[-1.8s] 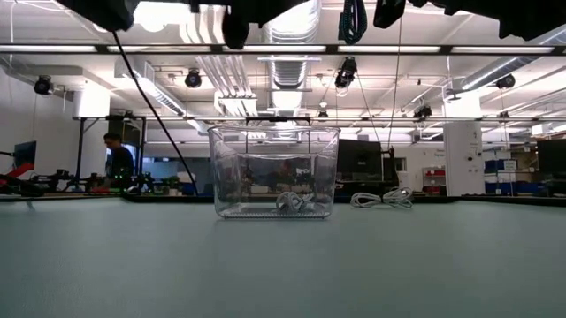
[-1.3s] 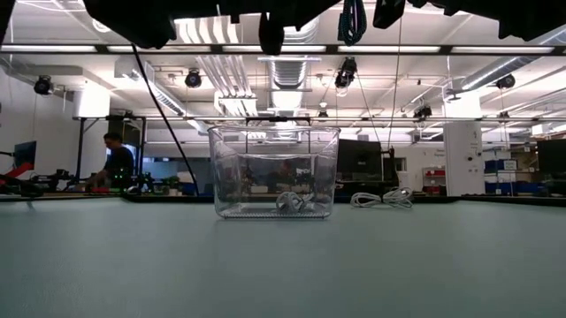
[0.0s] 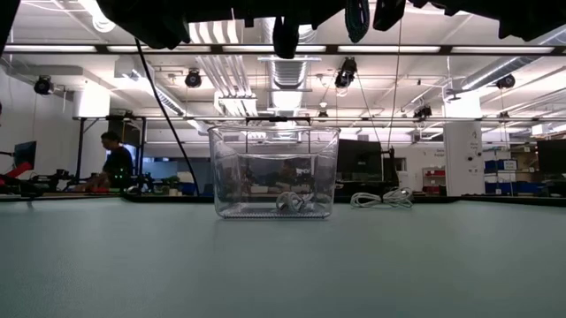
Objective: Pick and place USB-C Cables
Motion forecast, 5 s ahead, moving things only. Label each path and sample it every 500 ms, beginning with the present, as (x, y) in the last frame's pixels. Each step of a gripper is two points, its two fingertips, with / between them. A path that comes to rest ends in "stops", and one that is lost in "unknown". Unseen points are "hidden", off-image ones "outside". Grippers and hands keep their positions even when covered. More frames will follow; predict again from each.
teal braided cable bundle: (356, 17) (348, 35) (306, 28) (280, 34) (273, 63) (275, 98) (272, 121) (273, 145) (277, 148) (273, 160) (272, 164)
robot's left gripper: outside (366, 6)/(367, 5) (318, 33)/(319, 32) (280, 47)/(280, 47) (279, 77)/(280, 76) (274, 111)/(275, 110) (270, 135)/(271, 135) (270, 160)/(272, 160) (275, 164)/(277, 164) (266, 176)/(268, 176) (267, 176)/(269, 176)

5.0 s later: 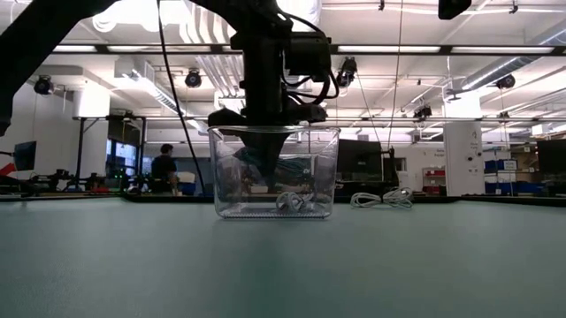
teal braided cable bundle: (272, 164) (268, 206) stops
robot's left gripper: (267, 176)/(269, 176) (266, 175)/(278, 174) (284, 134)/(293, 131) (230, 57)/(231, 45) (48, 86)/(40, 72) outside outside outside outside outside outside

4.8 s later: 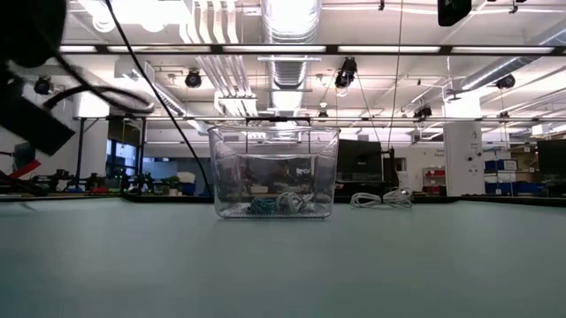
dark purple cable bundle: hidden hidden (110, 52) (198, 32) (258, 35) (269, 39) (273, 39) (277, 39) (275, 41) (272, 46) (280, 51)
robot's left gripper: outside outside (149, 18)/(149, 17) outside outside outside outside outside outside (251, 2)/outside (209, 30)/(212, 23)
robot's right gripper: outside outside outside outside outside outside outside/(289, 5) (279, 1)/(278, 16) (272, 18)/(272, 20) (270, 33)/(270, 33) (276, 52)/(276, 52)

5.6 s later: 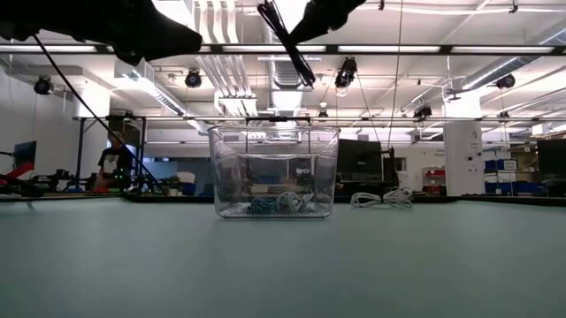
dark purple cable bundle: (287, 43) (288, 96) (293, 105) (284, 127) (276, 147) (272, 151) (272, 152) (259, 150) (259, 154) (252, 170) (246, 185)
robot's right gripper: (288, 45)/(288, 45) (285, 96)/(284, 96) (296, 112)/(295, 111) (284, 128)/(283, 127) (278, 152)/(277, 151) (273, 156)/(272, 156) (273, 158)/(272, 158) (263, 153)/(262, 153) (262, 158)/(261, 158) (263, 160)/(261, 159) (265, 162)/(261, 161)

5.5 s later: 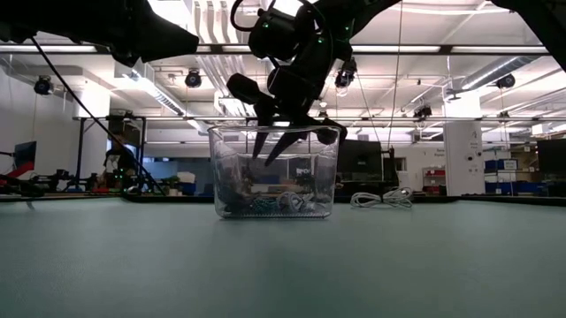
white cable bundle: (382, 199) (382, 199) (382, 199) (382, 199) (382, 199) (382, 199) (382, 199) (382, 199) (382, 199) (385, 198) (372, 161)
robot's left gripper: (195, 44)/(197, 38) (195, 40)/(198, 33) (197, 33)/(199, 24) (197, 33)/(200, 25) (197, 34)/(200, 26) (198, 41)/(202, 34) (198, 41)/(202, 34) (198, 42)/(202, 34) (198, 42)/(202, 34) (198, 37)/(203, 29) (198, 35)/(203, 25)
robot's right gripper: (267, 164)/(259, 159) (265, 134)/(258, 130) (287, 103)/(286, 102) (322, 125)/(322, 125) (331, 149)/(331, 148) (346, 149)/(346, 149) (367, 167)/(365, 165) (380, 185)/(379, 181) (383, 197)/(383, 193) (387, 199)/(387, 199) (376, 173)/(376, 172)

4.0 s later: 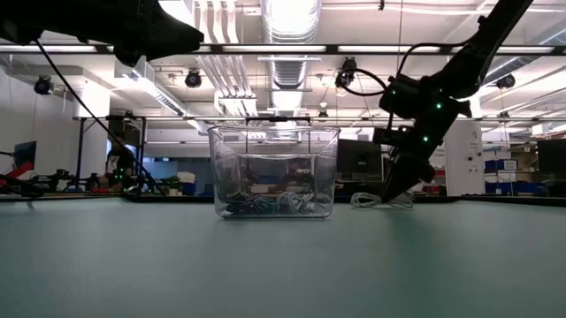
white cable bundle: (382, 199) (385, 198) (372, 161) (356, 90) (349, 40) (346, 30) (343, 21) (345, 11) stops
robot's left gripper: (198, 42)/(202, 34) (198, 37)/(203, 29) (198, 35)/(203, 25) (198, 21)/(202, 8) (198, 10)/outside (219, 0)/outside (242, 1)/outside (272, 3)/outside outside outside outside
robot's right gripper: (383, 197)/(383, 193) (387, 199)/(387, 199) (376, 173)/(376, 172) (352, 93)/(352, 93) (349, 36)/(349, 37) (344, 35)/(344, 36) (339, 17)/(339, 18) (339, 10)/(339, 11) stops

